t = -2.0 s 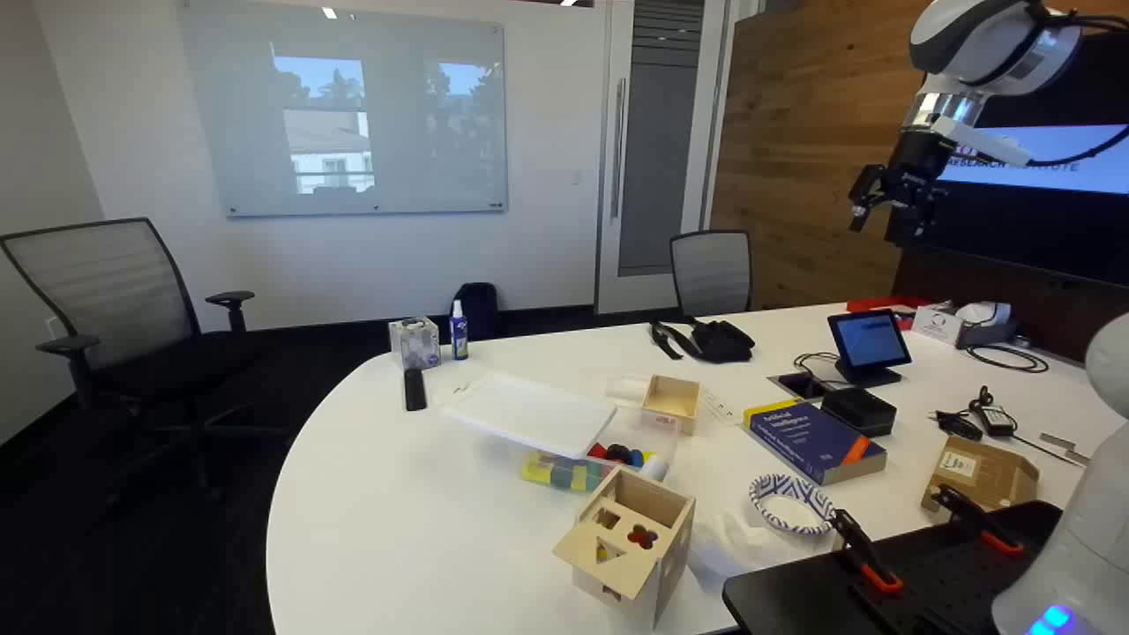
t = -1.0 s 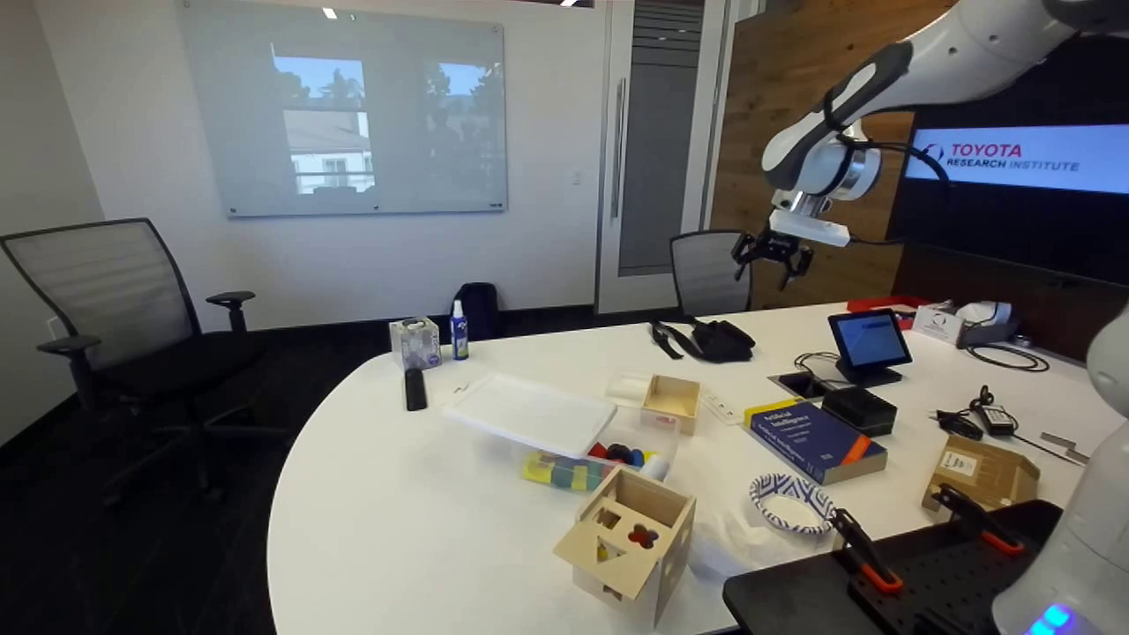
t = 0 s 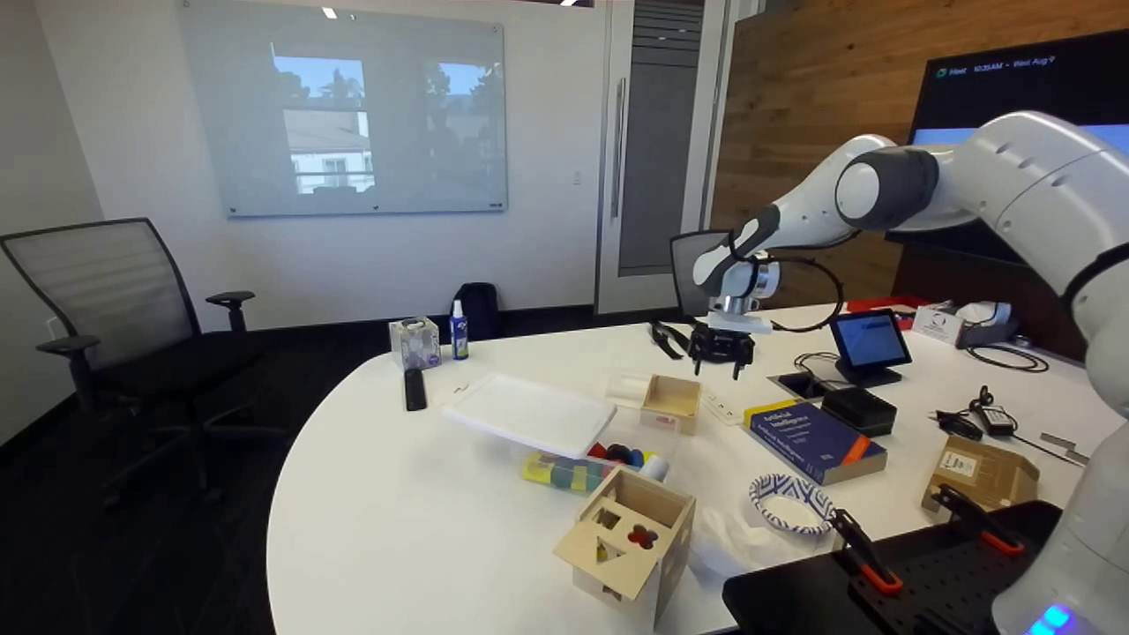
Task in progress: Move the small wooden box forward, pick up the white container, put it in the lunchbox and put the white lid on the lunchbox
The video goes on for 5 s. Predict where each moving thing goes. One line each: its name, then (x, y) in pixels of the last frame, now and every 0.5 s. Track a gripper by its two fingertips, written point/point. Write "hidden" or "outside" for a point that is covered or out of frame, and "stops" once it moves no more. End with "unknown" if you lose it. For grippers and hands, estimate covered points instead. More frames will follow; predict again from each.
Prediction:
small wooden box: (670, 404) (670, 404) (673, 404) (683, 407) (698, 415) (714, 424) (724, 433) stops
gripper: (733, 379)/(698, 375) (727, 396)/(693, 393) (714, 410)/(700, 408) (698, 400)/(695, 400) (720, 393)/(717, 393) (744, 419)/(742, 418) (753, 434)/(751, 434) (753, 430)/(734, 428) (758, 417)/(716, 412) (749, 427)/(707, 429) (739, 438)/(698, 442)

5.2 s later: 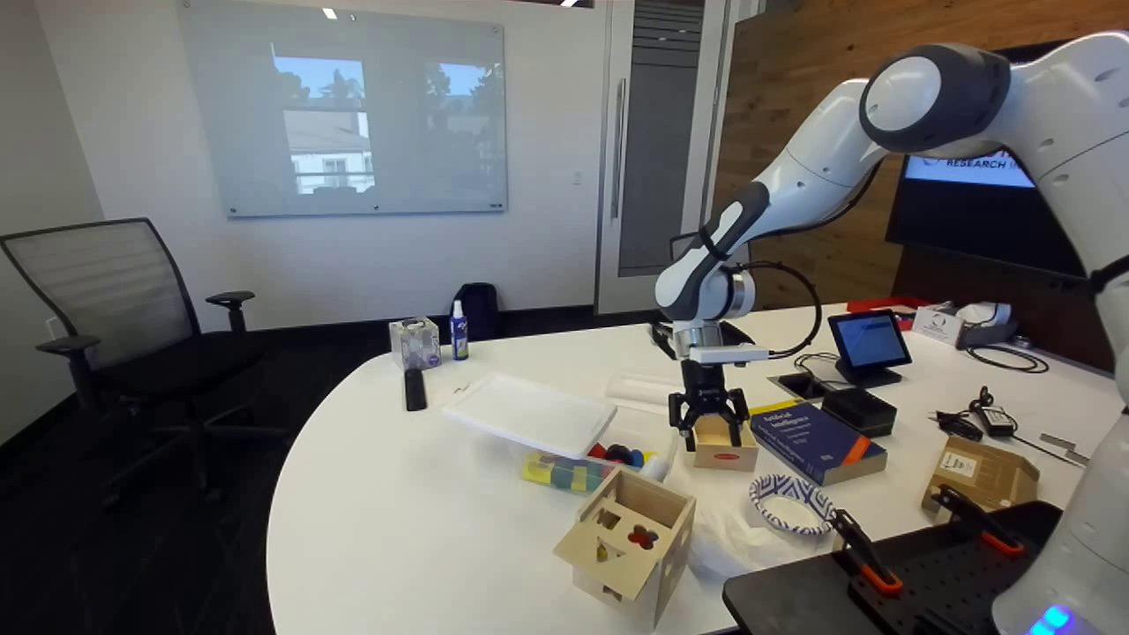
small white container: (654, 467) (636, 466) (634, 466) (632, 466) (633, 465) (632, 464) (631, 464) (631, 464) (630, 464) (627, 462) (630, 438)
gripper: (734, 446)/(693, 450) (701, 468)/(655, 470) (707, 458)/(656, 454) (703, 457)/(653, 457) (680, 457)/(631, 464) (669, 458)/(622, 466) (656, 452)/(610, 460) (646, 459)/(616, 465) (634, 461)/(621, 464) (634, 460)/(620, 463) (628, 429)/(614, 430)

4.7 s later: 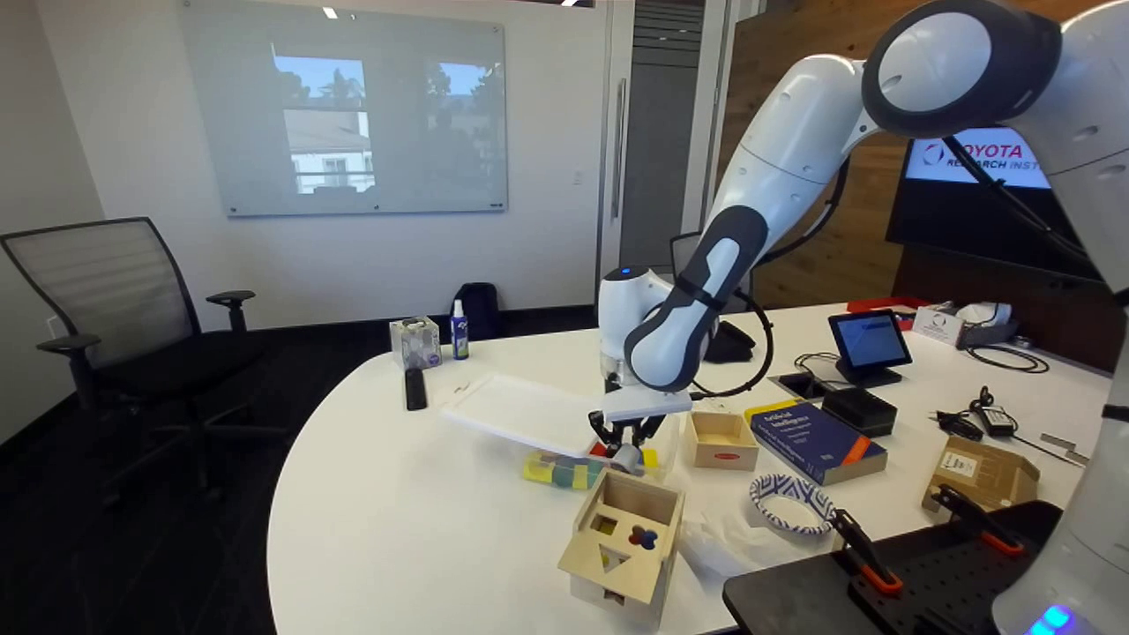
small white container: (626, 460) (633, 419) (639, 421) (645, 445) (650, 468) stops
gripper: (632, 453)/(618, 455) (636, 408)/(623, 408) (649, 405)/(636, 406) (655, 412)/(618, 414) (646, 412)/(604, 410) (634, 417)/(599, 411) (634, 425)/(603, 416) (627, 427)/(595, 418) (620, 427)/(588, 416) (609, 427)/(577, 416) (592, 420)/(574, 413)

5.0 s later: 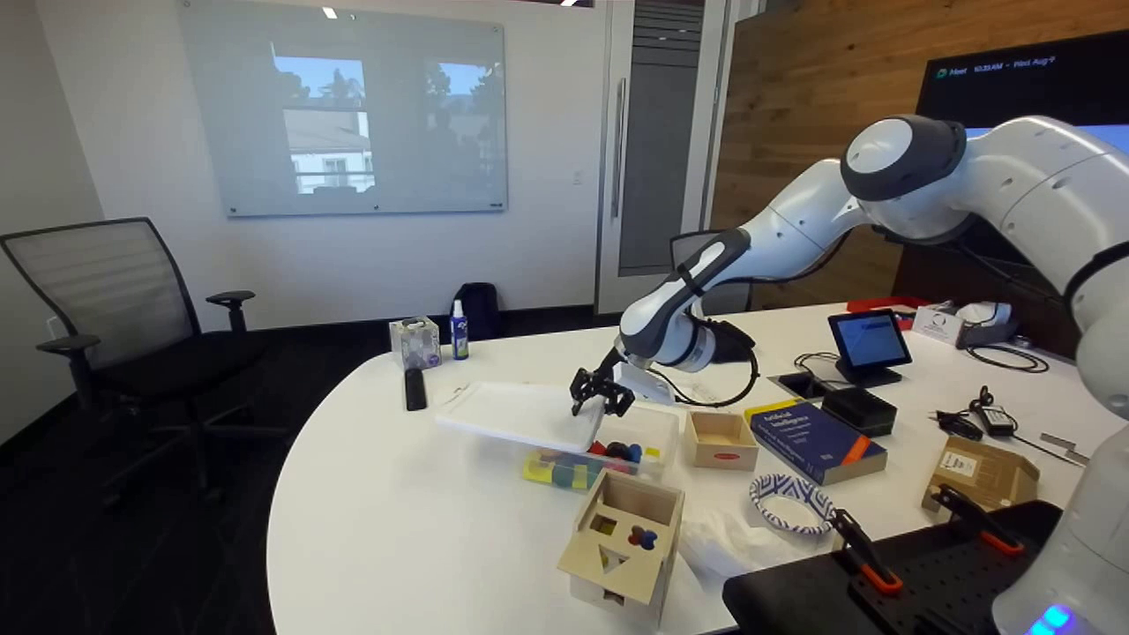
small white container: (651, 471) (652, 471) (660, 473) (667, 477) (669, 478) (669, 478) (671, 478) (675, 479) (685, 481) (694, 482) (699, 483)
white lid: (522, 415) (529, 415) (556, 415) (575, 413) (586, 417) (595, 420) (603, 422) (612, 423) (622, 421) (632, 419) (633, 421)
clear plastic lunchbox: (598, 448) (599, 448) (609, 448) (620, 446) (621, 446) (622, 446) (624, 446) (630, 447) (640, 448) (650, 449) (654, 450)
gripper: (592, 420)/(574, 413) (587, 418)/(578, 414) (610, 416)/(604, 413) (630, 414)/(624, 411) (639, 415)/(634, 412) (650, 419)/(645, 416) (659, 424)/(653, 420) (666, 421)/(660, 418) (679, 419)/(673, 414) (695, 422)/(687, 416) (719, 442)/(688, 420)

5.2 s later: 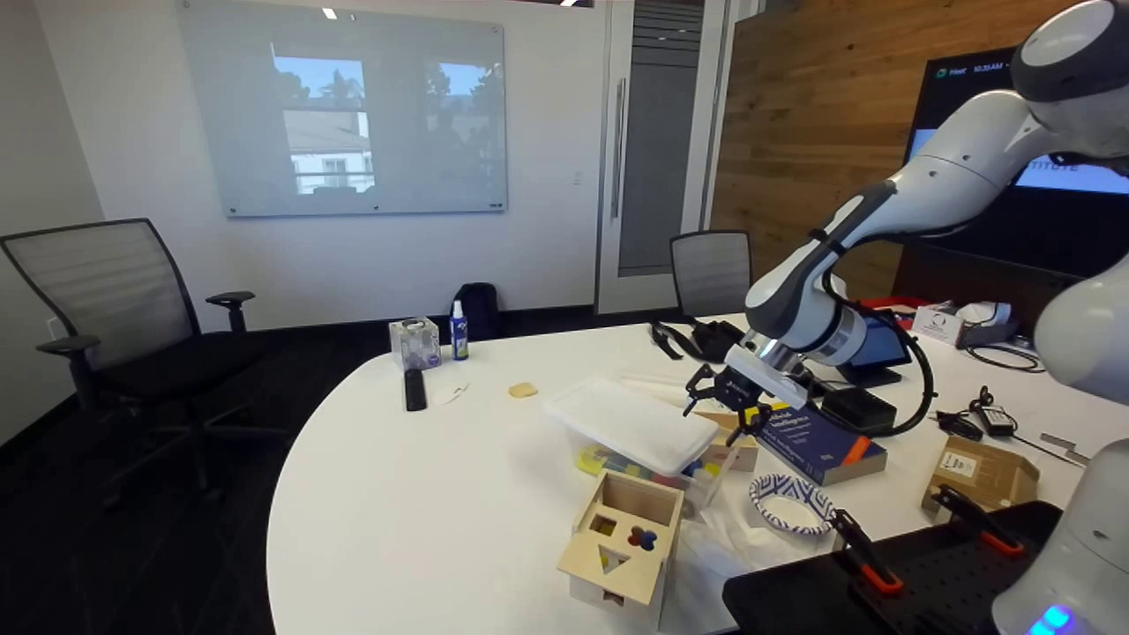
white lid: (630, 423) (632, 423) (632, 423) (635, 425) (638, 426) (641, 427) (647, 431) (653, 434) (655, 436) (657, 437) (667, 430)
gripper: (726, 442)/(687, 416) (716, 436)/(675, 412) (689, 419)/(648, 404) (685, 423)/(644, 410) (690, 432)/(649, 422) (700, 438)/(656, 428) (709, 440)/(665, 431) (717, 442)/(673, 432) (721, 444)/(677, 434) (722, 444)/(679, 434) (730, 440)/(688, 431)

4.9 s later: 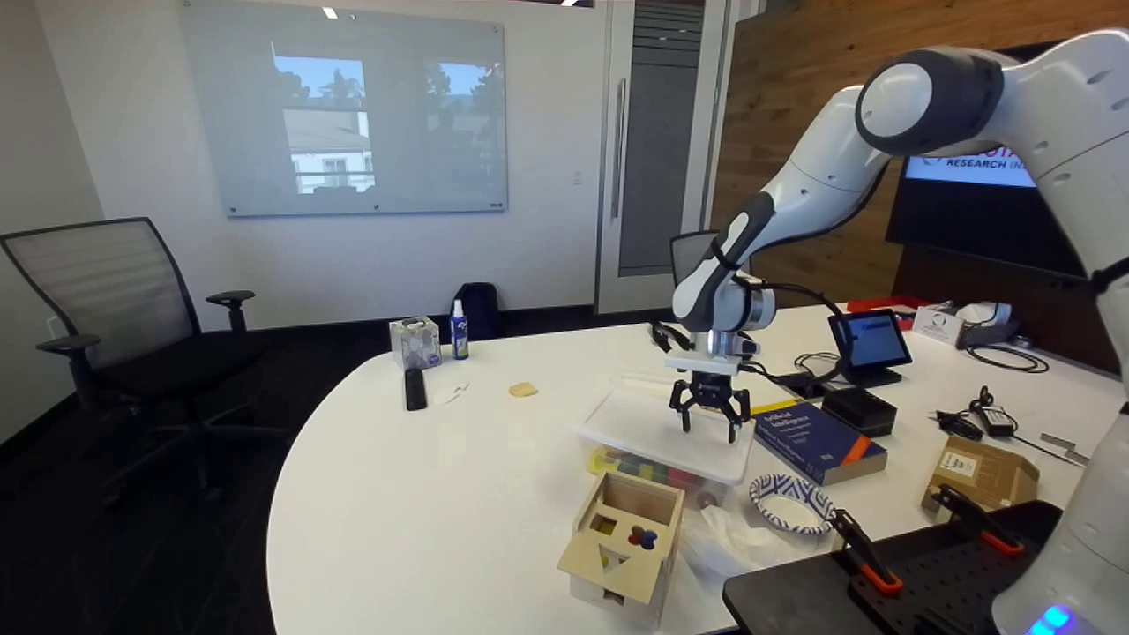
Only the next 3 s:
small white container: (711, 494) (713, 494) (711, 491) (709, 488) (683, 485) hidden hidden
white lid: (667, 430) (670, 429) (665, 427) (659, 425) (625, 435) (598, 441) (596, 439)
clear plastic lunchbox: (665, 452) (668, 450) (664, 448) (659, 447) (625, 454) (598, 458) (596, 457)
gripper: (729, 441)/(687, 432) (730, 442)/(688, 435) (729, 447)/(687, 441) (724, 443)/(682, 439) (687, 447)/(644, 447) (659, 445)/(617, 451) (640, 412)/(596, 423)

